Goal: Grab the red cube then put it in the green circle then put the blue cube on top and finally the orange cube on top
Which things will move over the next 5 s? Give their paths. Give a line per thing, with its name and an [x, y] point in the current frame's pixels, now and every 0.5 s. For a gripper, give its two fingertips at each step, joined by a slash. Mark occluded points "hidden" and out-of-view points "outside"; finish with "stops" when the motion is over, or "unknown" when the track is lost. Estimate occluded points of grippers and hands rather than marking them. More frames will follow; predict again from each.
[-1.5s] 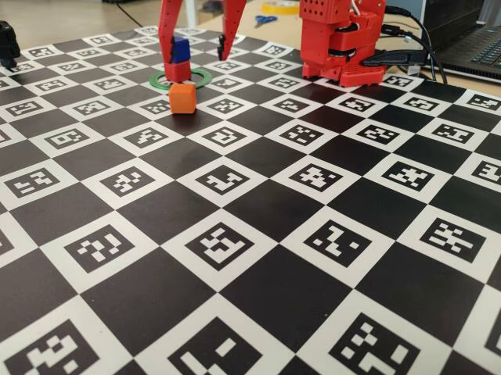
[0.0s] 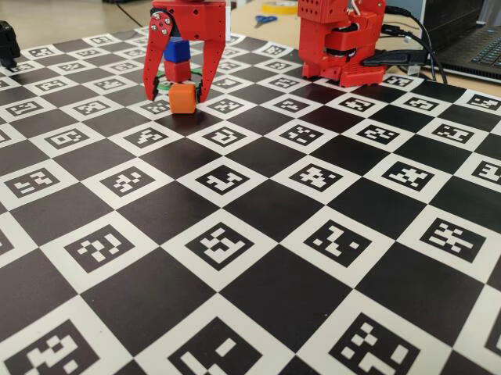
orange cube: [182, 98] [182, 99] [182, 99] [186, 94] [194, 65] [178, 22] [175, 8] [173, 1] [174, 5] [175, 16] [176, 22]
red robot gripper: [151, 101]/[200, 102] [157, 103]/[200, 103] [163, 104]/[199, 104] [169, 101]/[202, 100] [176, 74]/[210, 69] [160, 31]/[193, 26] [158, 16]/[188, 11] [156, 8]/[185, 2] [158, 13]/[185, 6] [161, 26]/[187, 18] [162, 31]/[187, 23]

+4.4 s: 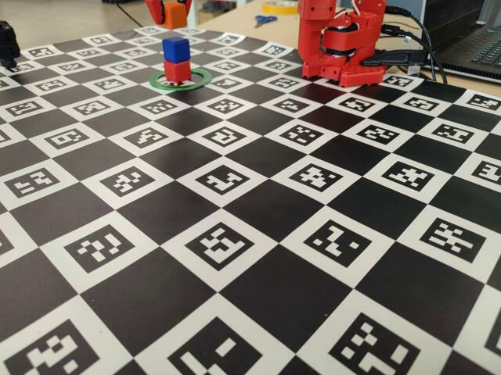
orange cube: [175, 15] [176, 22] [176, 25] stops
red robot gripper: [160, 24]/[186, 16] [162, 30]/[187, 23] [162, 34]/[187, 26] [163, 36]/[188, 28] [152, 35]/[189, 29] outside outside [235, 49]/[239, 48] [251, 90]/[255, 88] [259, 98]/[263, 97] [266, 94]/[270, 93]

